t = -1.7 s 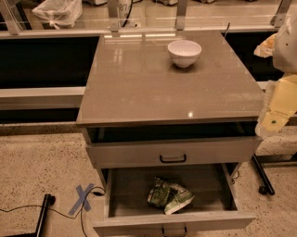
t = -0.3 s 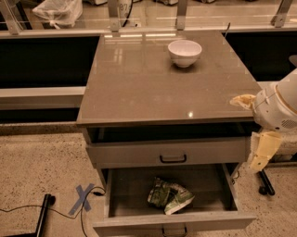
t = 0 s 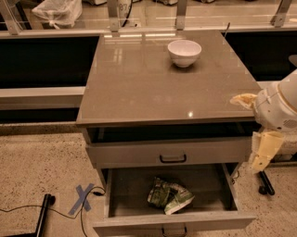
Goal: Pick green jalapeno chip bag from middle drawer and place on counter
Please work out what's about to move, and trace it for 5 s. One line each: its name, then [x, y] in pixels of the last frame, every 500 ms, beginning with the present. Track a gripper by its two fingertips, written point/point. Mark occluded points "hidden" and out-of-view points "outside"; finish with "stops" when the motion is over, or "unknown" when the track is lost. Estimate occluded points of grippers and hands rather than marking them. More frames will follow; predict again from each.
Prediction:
robot gripper with yellow fingers: [231, 101]/[252, 171] [210, 117]/[259, 180] [205, 121]/[262, 185] [207, 120]/[264, 186] [210, 123]/[268, 190] [208, 126]/[266, 192] [195, 129]/[254, 187] [175, 144]/[226, 194] [166, 159]/[216, 203] [164, 166]/[216, 204] [165, 181]/[220, 207]

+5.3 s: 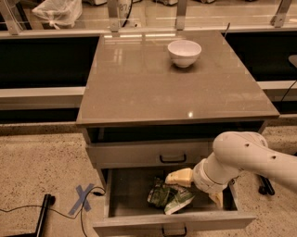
robot gripper with yellow fingers: [165, 181]/[220, 207] [167, 184]/[219, 209] [167, 184]/[218, 208] [166, 182]/[216, 205] [163, 184]/[213, 203] [162, 184]/[210, 201] [161, 183]/[205, 201] [164, 185]/[201, 203] [173, 189]/[185, 197] [176, 189]/[182, 194] [181, 189]/[184, 192]

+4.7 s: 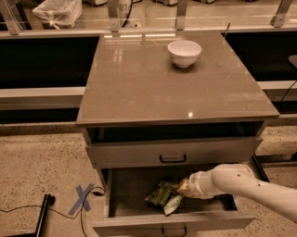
green jalapeno chip bag: [167, 195] [172, 196] [176, 196] [178, 192] [176, 179] [176, 166] [176, 154] [171, 143] [168, 140] [164, 137] [169, 124]
robot gripper with yellow fingers: [178, 189]/[181, 193] [183, 188]/[186, 192] [189, 187]/[190, 191] [190, 181]/[191, 185] [187, 166]/[188, 170] [185, 151]/[186, 155] [181, 138]/[182, 143] [166, 125]/[168, 130] [167, 123]/[168, 127] [167, 120]/[169, 124] [172, 105]/[173, 109]

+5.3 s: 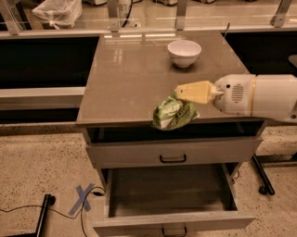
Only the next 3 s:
green jalapeno chip bag: [175, 112] [176, 87] [177, 62] [182, 57] [187, 52] [189, 55] [197, 82]
robot gripper with yellow fingers: [176, 91]/[177, 96] [183, 65]/[184, 70] [187, 39]/[188, 45] [191, 32]/[193, 38] [195, 25]/[197, 31] [198, 27]/[201, 33] [188, 16]/[204, 37]

